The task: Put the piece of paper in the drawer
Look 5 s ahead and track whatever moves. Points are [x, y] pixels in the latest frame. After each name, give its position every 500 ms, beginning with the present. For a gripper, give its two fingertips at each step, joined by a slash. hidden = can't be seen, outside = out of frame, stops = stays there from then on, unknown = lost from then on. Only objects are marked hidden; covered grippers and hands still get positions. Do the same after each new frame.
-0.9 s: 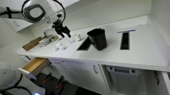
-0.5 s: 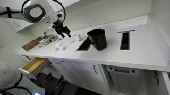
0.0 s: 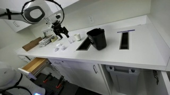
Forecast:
crumpled white paper: [56, 49] [56, 49] [56, 49] [56, 49] [56, 49] [56, 49] [54, 50] [51, 51] [48, 52] [37, 55] [26, 58]
gripper: [68, 37]/[62, 38] [55, 42]/[49, 44] [48, 43]/[42, 46] [48, 43]/[43, 46] [52, 45]/[47, 49] [55, 44]/[50, 48] [57, 47]/[53, 50] [56, 48]/[55, 49] [47, 51]/[47, 51] [31, 54]/[31, 54] [25, 56]/[25, 56]

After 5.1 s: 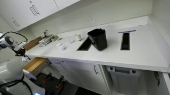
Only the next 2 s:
crumpled white paper: [25, 59] [29, 61] [33, 63] [36, 64] [37, 65]
gripper: [26, 57]/[26, 57] [30, 59]/[30, 59] [33, 60]/[32, 61] [33, 56]/[30, 59] [30, 51]/[26, 55]

